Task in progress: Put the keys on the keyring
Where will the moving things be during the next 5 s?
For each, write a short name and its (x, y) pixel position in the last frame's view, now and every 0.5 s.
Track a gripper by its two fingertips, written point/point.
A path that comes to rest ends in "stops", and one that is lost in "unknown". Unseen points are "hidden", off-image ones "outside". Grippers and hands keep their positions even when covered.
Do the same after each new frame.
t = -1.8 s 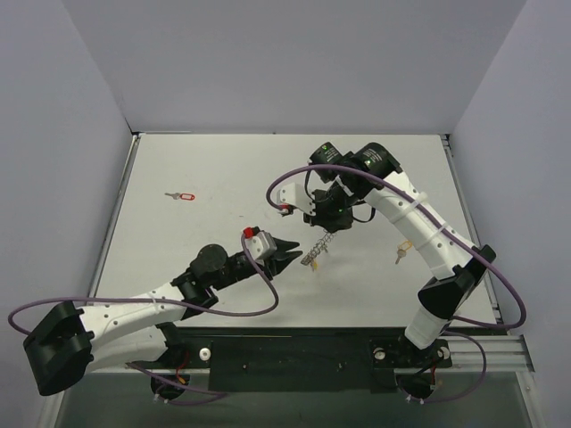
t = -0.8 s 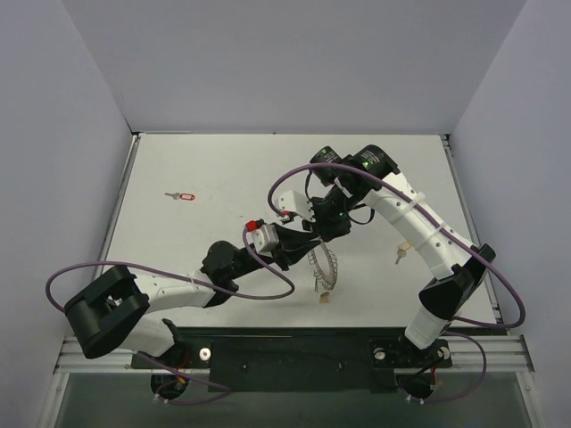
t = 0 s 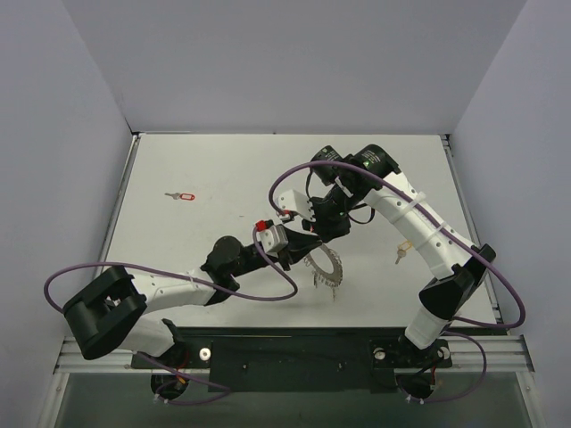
large metal keyring with keys: (323, 262) (318, 260) (313, 256) (310, 256) (315, 260) (316, 261) (314, 261) (313, 259) (312, 253) (310, 247) (309, 243)
robot's left gripper: (320, 238)/(321, 241) (321, 239)/(321, 239) (310, 236)/(310, 236) (313, 241)/(313, 241) (313, 242)/(313, 242) (313, 242)/(313, 242) (314, 243)/(314, 243) (311, 237)/(314, 242) (296, 225)/(306, 236) (296, 246)/(309, 257) (296, 247)/(308, 258)
robot's right gripper: (324, 241)/(323, 239) (326, 243)/(325, 235) (344, 262)/(338, 244) (326, 250)/(321, 235) (322, 247)/(318, 236) (318, 246)/(316, 241) (316, 246)/(315, 244) (315, 244)/(314, 242) (314, 230)/(314, 228) (313, 225)/(313, 224) (312, 225)/(313, 223)

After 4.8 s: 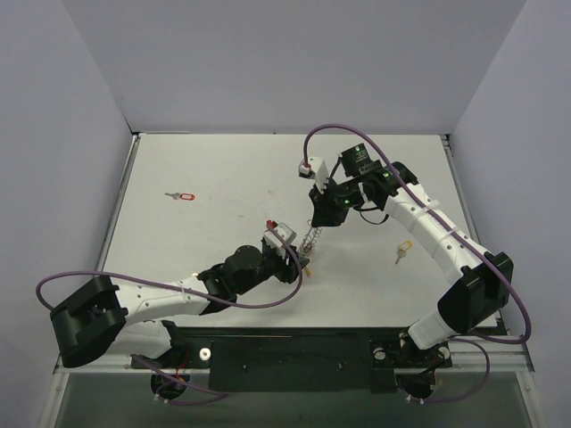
large metal keyring with keys: (309, 243) (310, 243) (311, 242) (311, 242) (310, 244) (313, 252) (316, 260) stops
robot's left gripper: (296, 248)/(309, 259) (303, 243)/(310, 249) (307, 243)/(307, 243) (305, 243)/(305, 244) (303, 245)/(304, 246) (292, 241)/(302, 250) (297, 242)/(301, 247) (311, 242)/(313, 247) (312, 243)/(314, 247) (308, 237)/(311, 243) (308, 239)/(311, 246)
robot's right gripper: (312, 225)/(313, 223) (313, 224)/(313, 222) (313, 222)/(314, 221) (317, 225)/(318, 224) (319, 229)/(320, 228) (324, 242)/(325, 240) (321, 246)/(321, 244) (318, 246)/(318, 244) stops

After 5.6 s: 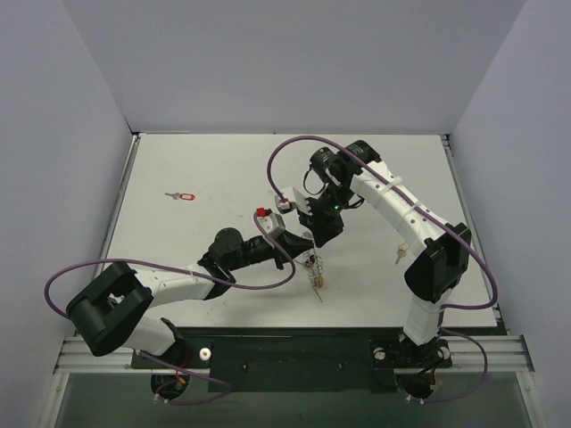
robot's left gripper: (313, 244)/(313, 244) (304, 245)/(304, 245) (303, 245)/(303, 245) (304, 248)/(304, 248) (304, 247)/(304, 247) (305, 248)/(305, 248) (289, 233)/(296, 245) (301, 246)/(307, 257) (308, 234)/(313, 242) (313, 237)/(316, 241) (318, 239)/(318, 239)
robot's right gripper: (317, 247)/(316, 245) (327, 250)/(322, 236) (325, 261)/(317, 246) (317, 254)/(311, 242) (311, 254)/(307, 245) (308, 250)/(307, 249) (318, 241)/(318, 239) stops

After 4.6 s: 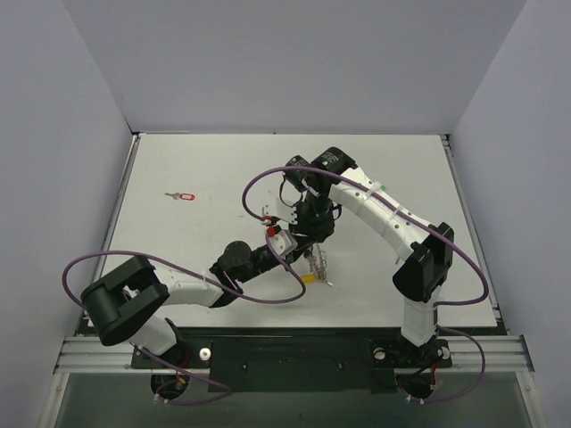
large metal keyring with keys: (318, 257) (318, 259) (319, 259) (319, 259) (316, 258) (308, 261) (307, 263) (308, 264) (309, 263) (320, 257) (320, 254)
robot's left gripper: (316, 239)/(316, 239) (317, 239)/(318, 240) (318, 239)/(319, 241) (319, 240)/(319, 242) (316, 246)/(316, 246) (307, 247)/(307, 247) (307, 248)/(307, 248) (307, 249)/(307, 249) (308, 249)/(308, 249) (295, 237)/(303, 251) (306, 241)/(313, 251)
robot's right gripper: (320, 242)/(319, 240) (322, 242)/(321, 240) (322, 242)/(322, 240) (322, 242)/(321, 240) (325, 244)/(324, 233) (338, 261)/(332, 247) (321, 254)/(316, 243) (314, 254)/(311, 249) (311, 253)/(310, 251) (323, 242)/(322, 240) (327, 236)/(327, 234)

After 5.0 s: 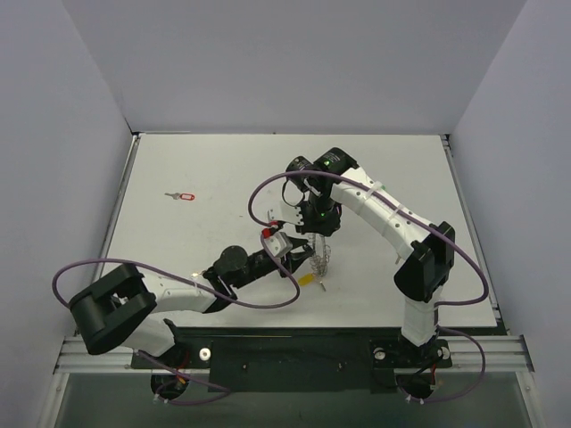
large metal keyring with keys: (319, 254) (318, 253) (321, 255) (318, 255) (314, 255) (311, 257) (308, 259) (309, 260) (312, 262) (314, 254) (315, 248)
robot's left gripper: (308, 241)/(314, 250) (314, 233)/(320, 242) (317, 234)/(320, 239) (319, 237)/(319, 237) (312, 241)/(312, 241) (306, 244)/(306, 244) (306, 244)/(306, 244) (306, 244)/(306, 244) (304, 245)/(306, 248) (291, 235)/(300, 247) (306, 234)/(313, 245)
robot's right gripper: (327, 236)/(327, 234) (325, 237)/(325, 235) (324, 238)/(323, 236) (325, 239)/(325, 237) (332, 237)/(331, 226) (328, 249)/(322, 234) (317, 249)/(310, 238) (311, 249)/(308, 244) (311, 250)/(310, 248) (325, 239)/(324, 237) (323, 231)/(322, 229)

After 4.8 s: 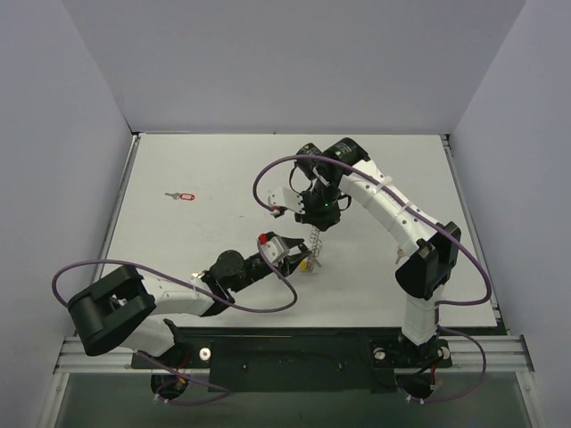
robot's left gripper: (304, 240)/(311, 251) (309, 226)/(314, 235) (313, 233)/(317, 241) stops

